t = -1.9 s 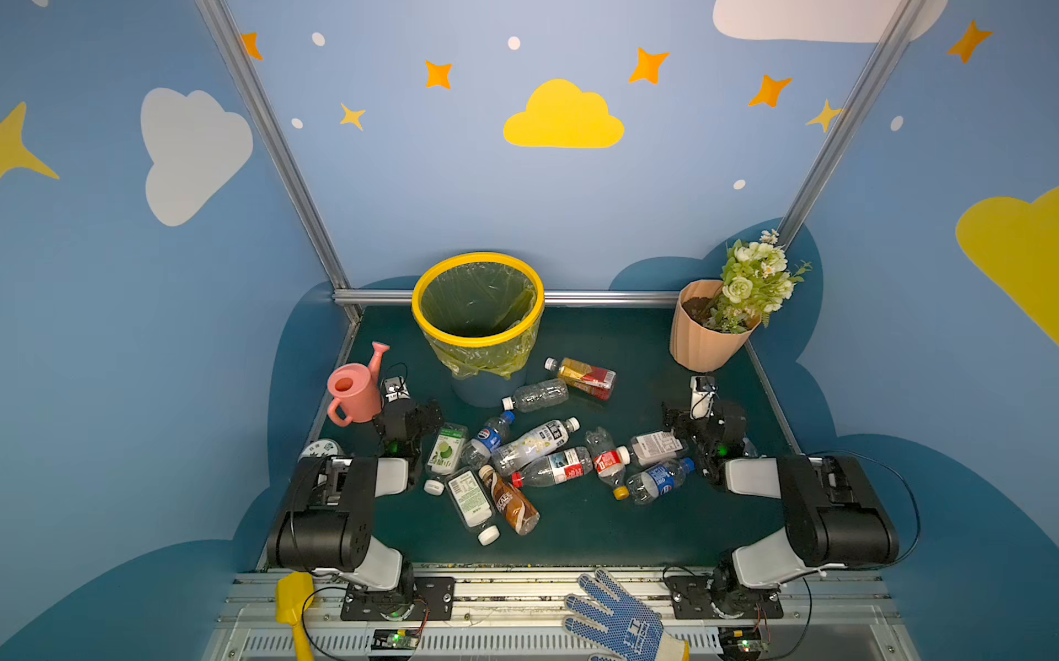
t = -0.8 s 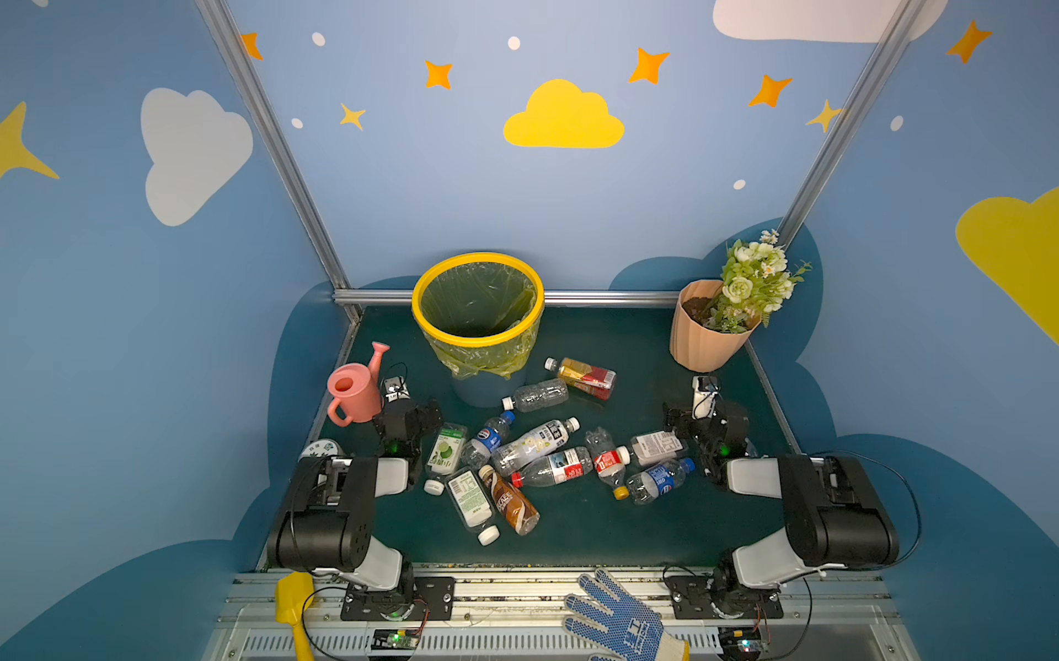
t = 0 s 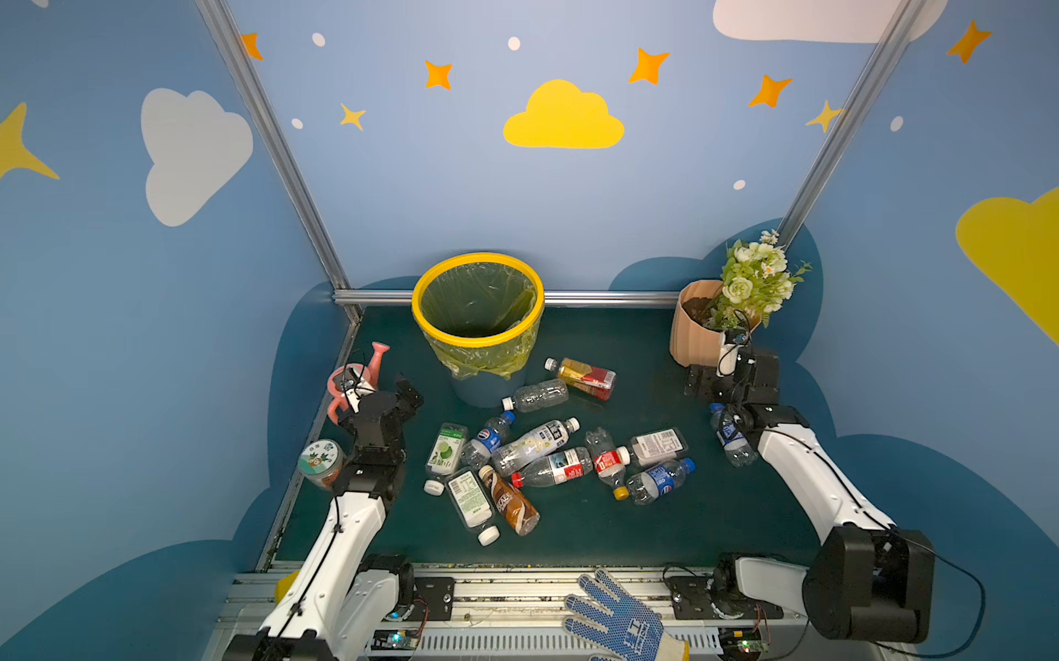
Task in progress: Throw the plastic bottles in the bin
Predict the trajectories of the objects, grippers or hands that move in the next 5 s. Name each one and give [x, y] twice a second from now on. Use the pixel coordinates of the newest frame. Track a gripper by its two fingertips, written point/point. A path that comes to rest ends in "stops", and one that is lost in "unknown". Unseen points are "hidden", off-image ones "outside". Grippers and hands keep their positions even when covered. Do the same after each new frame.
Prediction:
clear water bottle with blue cap: [733, 436] [733, 436] [726, 430] [718, 419] [711, 377] [682, 278] [520, 305] hidden hidden hidden hidden
left gripper: [400, 380]/[420, 398] [409, 393]/[430, 418] [413, 393]/[432, 418] [414, 392]/[433, 417] [414, 395]/[432, 418] [414, 401]/[432, 423] [414, 408]/[433, 430] [416, 411]/[435, 435] [434, 422]/[451, 447] [443, 426]/[456, 452] [442, 426]/[457, 453]
right gripper: [687, 388]/[715, 390] [705, 416]/[735, 416] [703, 421]/[734, 421] [700, 418]/[730, 421] [697, 378]/[720, 388] [666, 282]/[683, 312] [524, 279]/[535, 317] [563, 275]/[584, 317] [601, 345]/[614, 371] [592, 365]/[592, 388] [589, 368]/[581, 388]

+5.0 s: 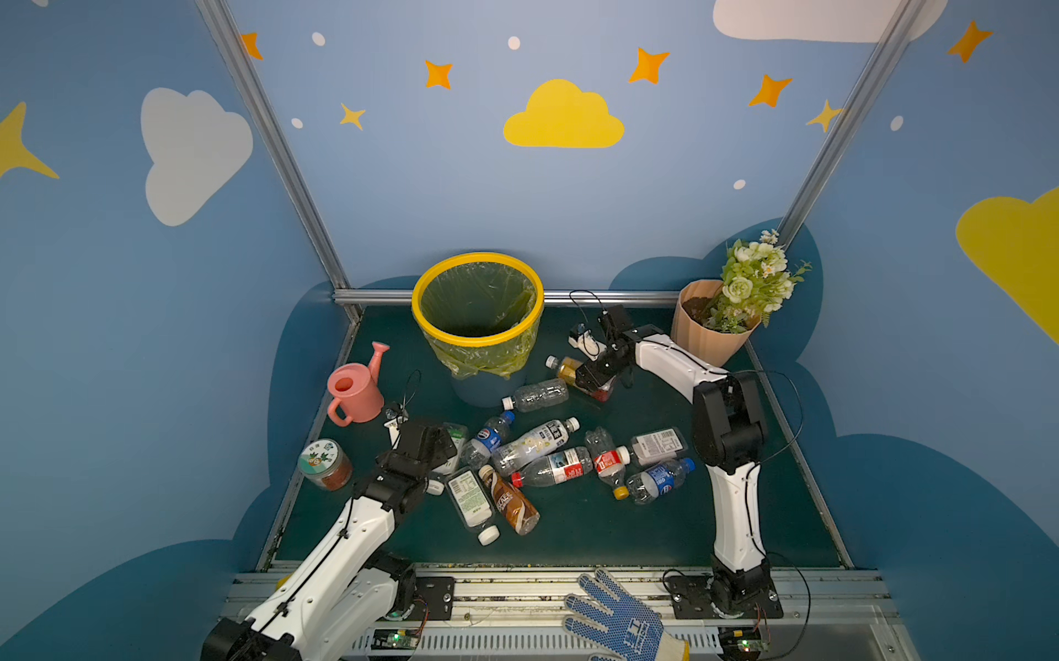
yellow and red tea bottle: [581, 378] [581, 378] [596, 352] [619, 291] [589, 236] hidden hidden hidden hidden hidden hidden
left gripper: [442, 426]/[457, 453] [442, 426]/[457, 453] [440, 425]/[455, 451] [438, 425]/[453, 451] [437, 426]/[453, 451] [436, 429]/[452, 454] [443, 432]/[457, 459] [469, 433]/[482, 461] [502, 431]/[520, 456] [527, 431]/[547, 452] [531, 434]/[548, 454]
right gripper: [589, 369]/[581, 388] [592, 372]/[581, 388] [606, 352]/[594, 370] [619, 308]/[614, 324] [582, 259]/[596, 288] [565, 268]/[588, 301] [602, 327]/[620, 355] [636, 372]/[647, 395] [649, 383]/[659, 404] [662, 387]/[670, 407] [670, 388]/[678, 408]

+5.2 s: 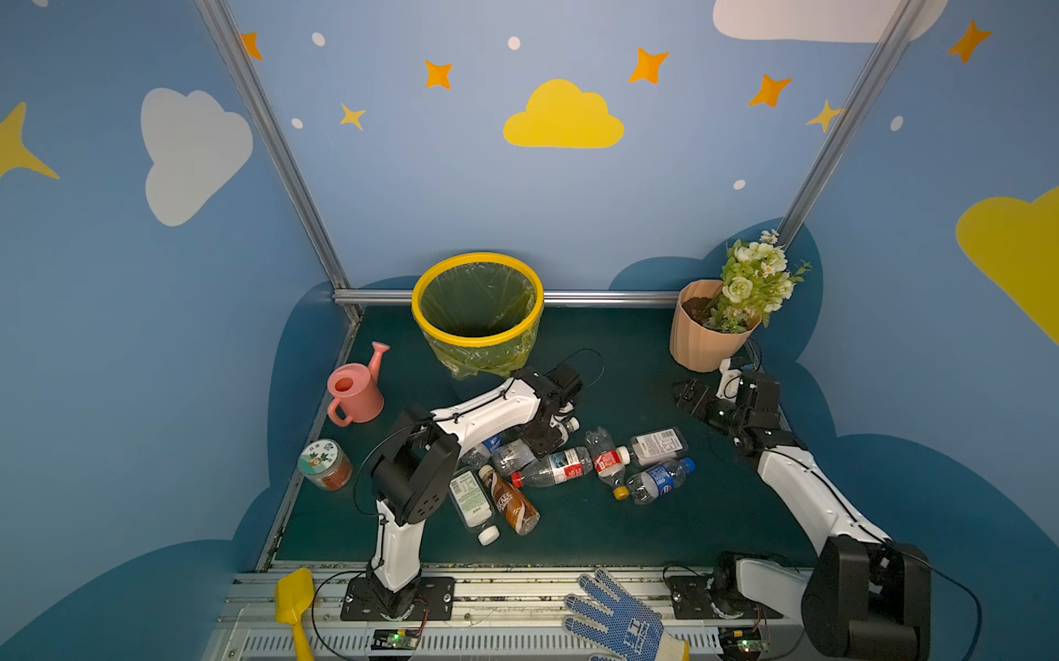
tall clear bottle with white label: [534, 445] [534, 446] [534, 448] [536, 445] [546, 416] [511, 337] [480, 273] [482, 304] stops
left gripper: [531, 435]/[548, 454] [529, 436]/[546, 458] [529, 438]/[544, 458] [529, 435]/[544, 454] [529, 411]/[548, 435] [483, 342]/[515, 367] [457, 294]/[500, 301] [465, 307]/[503, 307] [450, 326]/[493, 322] [448, 393]/[487, 385] [458, 453]/[491, 451]

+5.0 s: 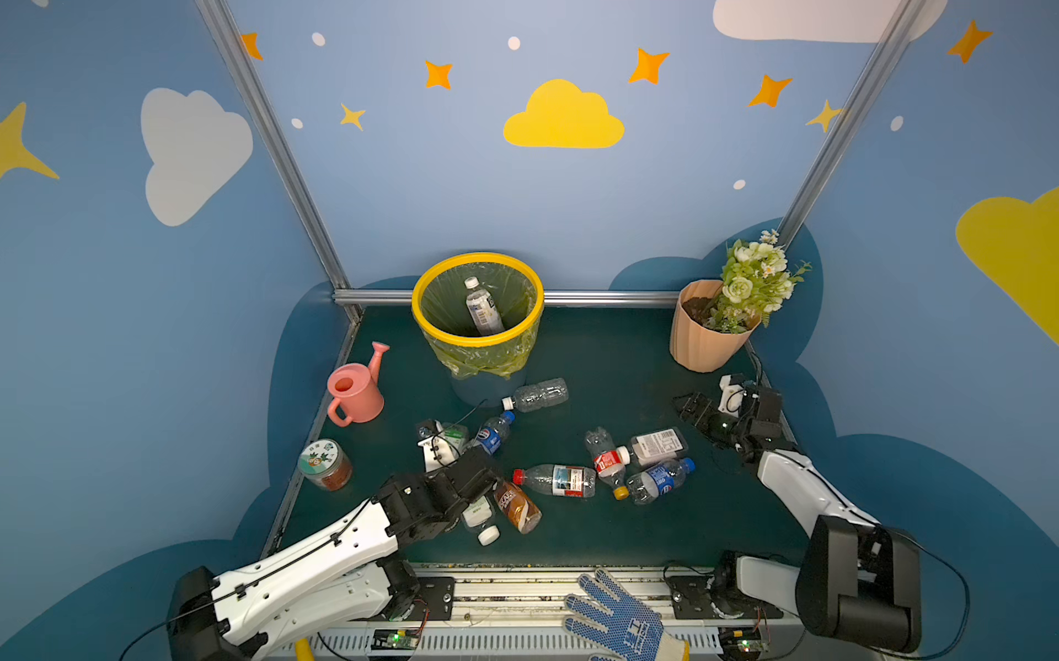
tall clear bottle with white label: [483, 307] [483, 307] [483, 307] [483, 307] [483, 307] [483, 307] [483, 307] [483, 307] [477, 314] [467, 326] [467, 326]
square bottle with pale green label: [473, 506] [473, 506] [473, 506] [472, 508] [474, 507] [472, 485] [466, 384] [463, 259] [474, 273] [490, 327] [490, 330]
left gripper: [458, 453]/[491, 451] [460, 483]/[495, 473] [460, 494]/[498, 481] [456, 502]/[495, 491] [457, 505]/[494, 497] [454, 482]/[491, 476] [448, 390]/[488, 389] [443, 273]/[487, 274] [446, 271]/[480, 260] [444, 314]/[468, 297] [427, 397]/[463, 392]

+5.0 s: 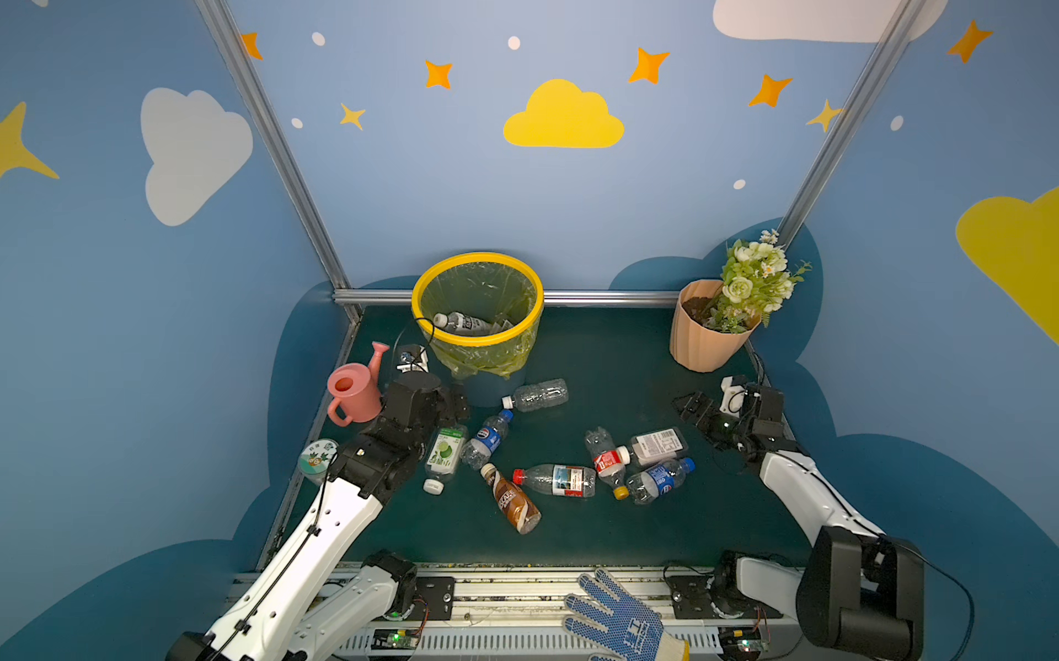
square bottle with green lime label: [445, 456] [445, 456] [445, 456] [445, 456] [445, 456] [444, 456] [445, 455] [447, 456] [450, 458] [439, 421] [402, 307]
left gripper: [427, 397]/[463, 392] [429, 426]/[464, 423] [430, 441]/[466, 441] [429, 445]/[465, 446] [428, 448]/[465, 449] [425, 453]/[465, 453] [425, 454]/[464, 452] [426, 456]/[464, 451] [429, 458]/[467, 451] [420, 430]/[455, 418] [394, 330]/[430, 306]

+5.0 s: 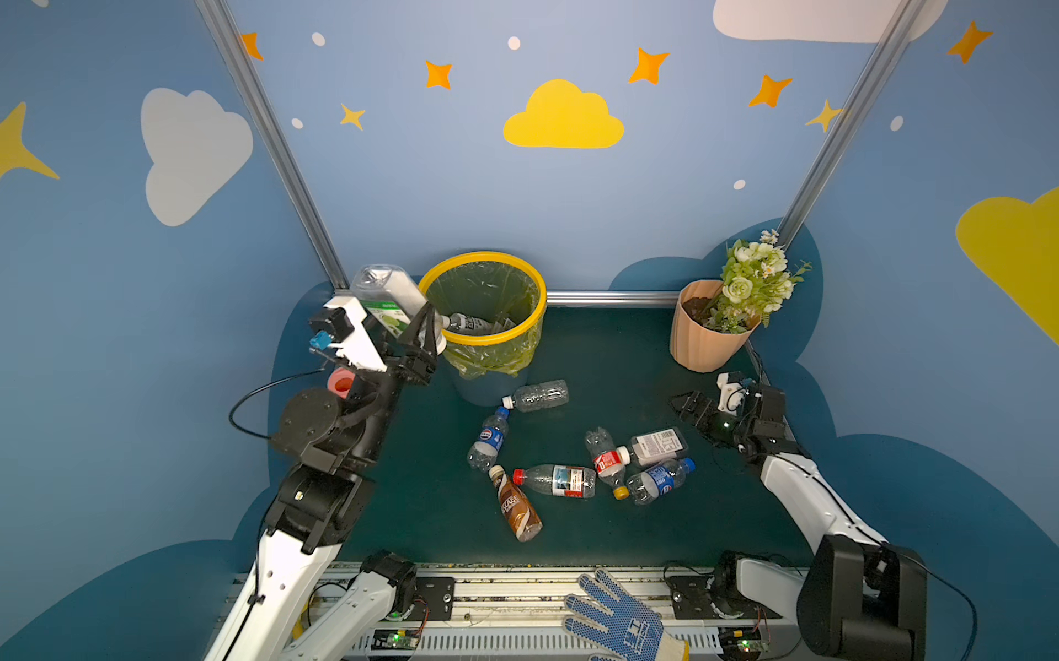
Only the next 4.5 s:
square bottle with green lime label: [402, 307] [450, 312] [495, 316] stops
left gripper: [394, 330]/[430, 306] [427, 305]/[460, 281] [458, 285]/[488, 263] [461, 352]/[490, 344] [470, 412]/[497, 404] [472, 425]/[496, 421] stops
right gripper: [670, 398]/[678, 416] [672, 398]/[680, 416] [673, 398]/[681, 417] [665, 401]/[675, 420] [660, 412]/[672, 432] [652, 423]/[670, 444] [645, 425]/[672, 446] [642, 418]/[672, 438] stops

